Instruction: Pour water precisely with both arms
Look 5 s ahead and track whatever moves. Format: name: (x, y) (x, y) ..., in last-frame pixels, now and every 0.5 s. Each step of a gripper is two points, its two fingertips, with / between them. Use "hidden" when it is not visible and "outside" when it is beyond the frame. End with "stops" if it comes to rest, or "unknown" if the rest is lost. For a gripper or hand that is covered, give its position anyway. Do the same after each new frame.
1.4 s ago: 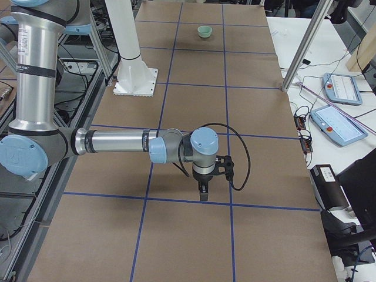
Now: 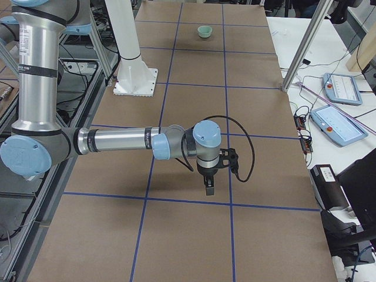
pale green bowl: (204, 32) (204, 32) (204, 32) (204, 32) (204, 32) (204, 32) (205, 33) (207, 43) (209, 60) (209, 75) (206, 81)
robot's left gripper: outside outside outside/(221, 4) (219, 14)/(216, 18) (211, 21)/(209, 25) (208, 25)/(205, 29) (207, 29)/(207, 29) (213, 31)/(212, 31) (214, 50)/(214, 50) (212, 71)/(212, 71) (208, 77)/(207, 77)

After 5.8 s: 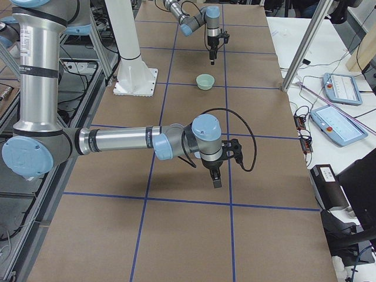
robot's left gripper: (215, 59)/(213, 64) (225, 24)/(220, 30) outside outside outside outside outside stops
robot's right gripper: (213, 164)/(218, 184) (214, 141)/(214, 159) (208, 125)/(206, 142) (203, 115)/(199, 130) (198, 118)/(192, 130) (199, 127)/(191, 138) (202, 136)/(194, 148) (205, 142)/(197, 153) (206, 146)/(198, 157) (209, 150)/(202, 159) (213, 151)/(206, 159)

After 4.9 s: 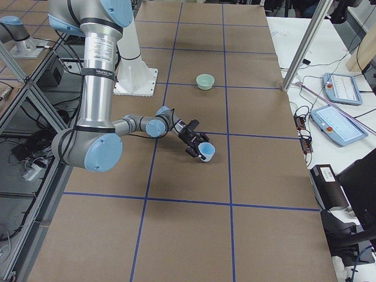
light blue cup: (206, 152) (209, 132) (212, 112) (215, 93) (209, 89) (202, 87) (198, 85) (197, 83) (196, 81) (196, 80) (196, 78)
robot's right gripper: (212, 151)/(205, 159) (220, 142)/(214, 150) (223, 116)/(219, 124) (218, 92)/(219, 99) (205, 83)/(210, 88) (197, 82)/(204, 87) (196, 82)/(203, 87) (195, 81)/(202, 86) (194, 80)/(201, 85) stops

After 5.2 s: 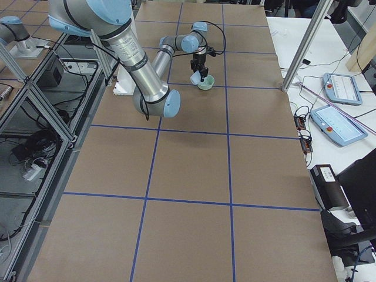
light blue cup: (196, 78) (196, 74) (197, 70) (197, 67) (198, 65) (198, 63) (198, 64) (197, 67) (197, 70) (202, 76) (207, 82)
robot's right gripper: (195, 77)/(202, 82) (195, 75)/(201, 79) (195, 71)/(201, 74) (195, 69)/(201, 71) (194, 66)/(200, 68) (195, 66)/(200, 67) (194, 64)/(200, 66) (195, 65)/(201, 69) (197, 70)/(203, 75) (205, 70)/(208, 77) (213, 75)/(212, 83)

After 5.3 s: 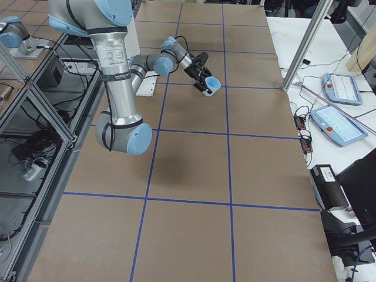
light blue cup: (211, 86) (208, 100) (207, 113) (207, 127) (206, 140) (207, 145) (208, 149) stops
robot's right gripper: (215, 84)/(212, 92) (212, 104)/(207, 112) (211, 123)/(206, 131) (210, 135)/(204, 141) (211, 140)/(205, 148) (213, 146)/(206, 154) (217, 143)/(209, 154) (223, 140)/(215, 150) (229, 138)/(223, 148) (234, 143)/(235, 155) (231, 165)/(238, 182)

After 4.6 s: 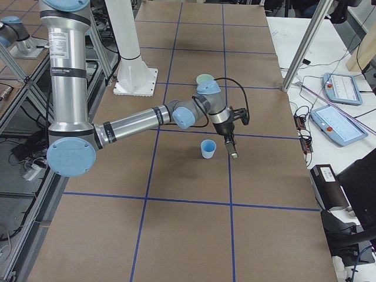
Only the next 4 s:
robot's left gripper: outside outside (231, 7)/(227, 10) (225, 28)/(222, 31) (212, 50)/(211, 55) (200, 69)/(200, 75) (203, 71)/(203, 77) (205, 74)/(205, 78) (205, 77)/(205, 77)
robot's right gripper: (234, 149)/(237, 162) (229, 169)/(238, 187) (220, 180)/(227, 200) (214, 188)/(219, 210) (211, 191)/(216, 213) (210, 192)/(214, 214) stops

